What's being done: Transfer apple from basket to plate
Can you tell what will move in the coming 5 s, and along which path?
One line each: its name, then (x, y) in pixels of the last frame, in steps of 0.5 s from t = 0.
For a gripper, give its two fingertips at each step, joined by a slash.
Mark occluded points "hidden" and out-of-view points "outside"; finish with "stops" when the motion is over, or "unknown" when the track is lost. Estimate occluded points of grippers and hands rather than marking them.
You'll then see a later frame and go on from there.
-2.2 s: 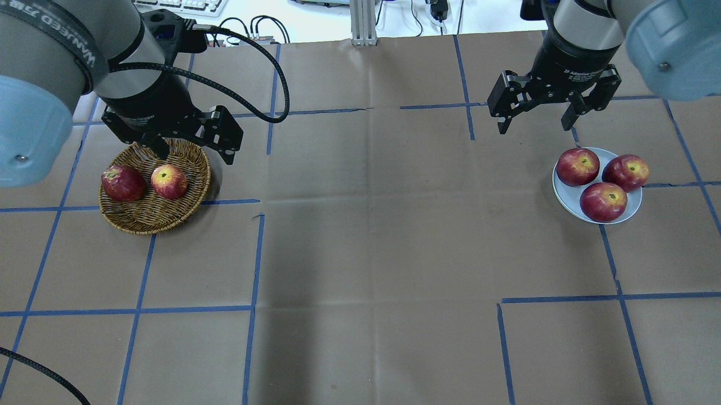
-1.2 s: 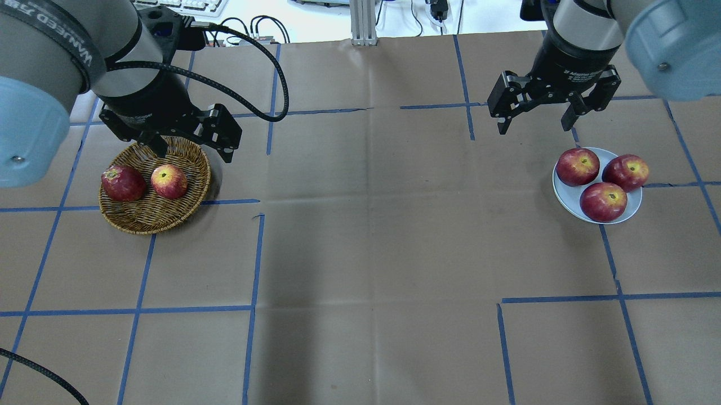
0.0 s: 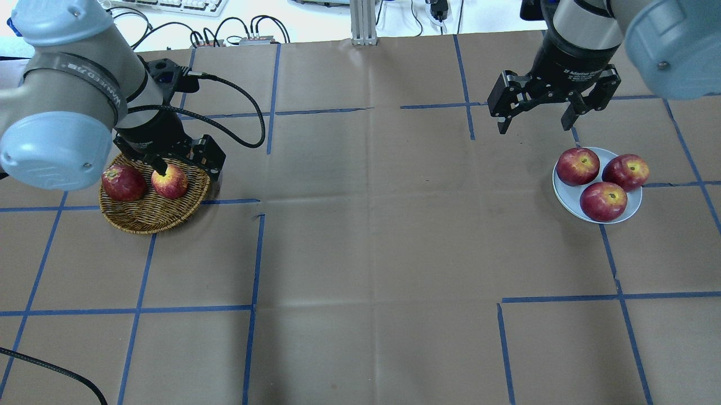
red-yellow apple: (169, 181) (169, 181) (170, 181) (186, 175) (201, 170) (279, 171) (336, 175) (371, 177) stops
robot's left gripper: (165, 170)/(212, 175) (145, 168)/(183, 177) (152, 178)/(187, 185) (157, 181)/(181, 186) (170, 170)/(195, 172) (267, 171)/(295, 170) (345, 179)/(373, 177) (354, 181)/(383, 179) (339, 159)/(379, 156) (254, 122)/(305, 124) (156, 132)/(216, 136)
robot's right gripper: (503, 129)/(562, 126) (504, 129)/(562, 126) (503, 129)/(562, 126) (503, 129)/(562, 126) (503, 129)/(561, 126) (503, 129)/(561, 126) (503, 129)/(561, 126) (503, 129)/(561, 126) (503, 129)/(562, 126) (503, 128)/(561, 126) (486, 118)/(544, 121)

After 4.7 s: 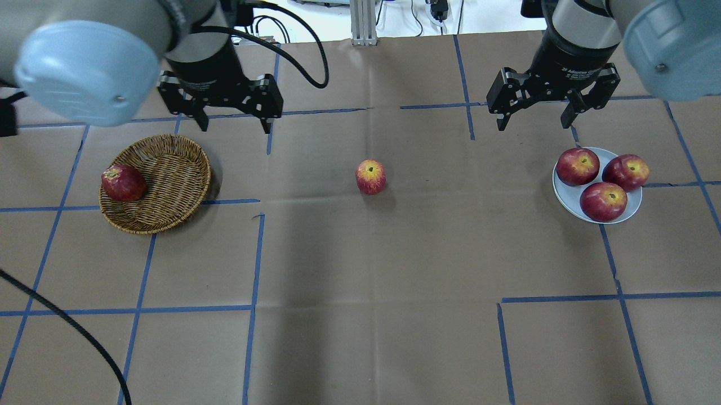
red-yellow apple: (371, 177) (371, 177) (371, 177) (371, 177) (371, 177) (371, 177) (371, 177) (373, 174) (375, 155) (451, 123) (534, 137)
robot's left gripper: (209, 125)/(265, 127) (146, 132)/(206, 137) (145, 133)/(205, 139) (134, 118)/(196, 124) (129, 114)/(192, 120) (127, 115)/(191, 120) (129, 117)/(192, 122) stops
robot's right gripper: (502, 125)/(561, 124) (461, 116)/(516, 121) (383, 132)/(429, 140) (355, 154)/(395, 163) (358, 171)/(395, 181) (358, 176)/(394, 186) (359, 174)/(392, 184) (365, 173)/(388, 179) (367, 150)/(390, 157) (434, 121)/(460, 124) (546, 122)/(574, 118)

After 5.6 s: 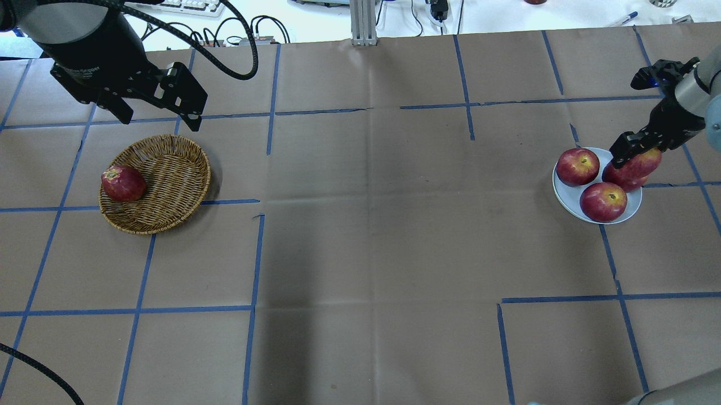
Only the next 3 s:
red-yellow apple: (641, 160) (630, 162) (620, 164) (620, 163) (615, 169) stops
robot's right gripper: (616, 164)/(641, 159) (609, 168)/(634, 163) (598, 165)/(623, 160) (599, 162)/(630, 156) (605, 139)/(649, 129) (581, 102)/(631, 95) (531, 113)/(591, 107)

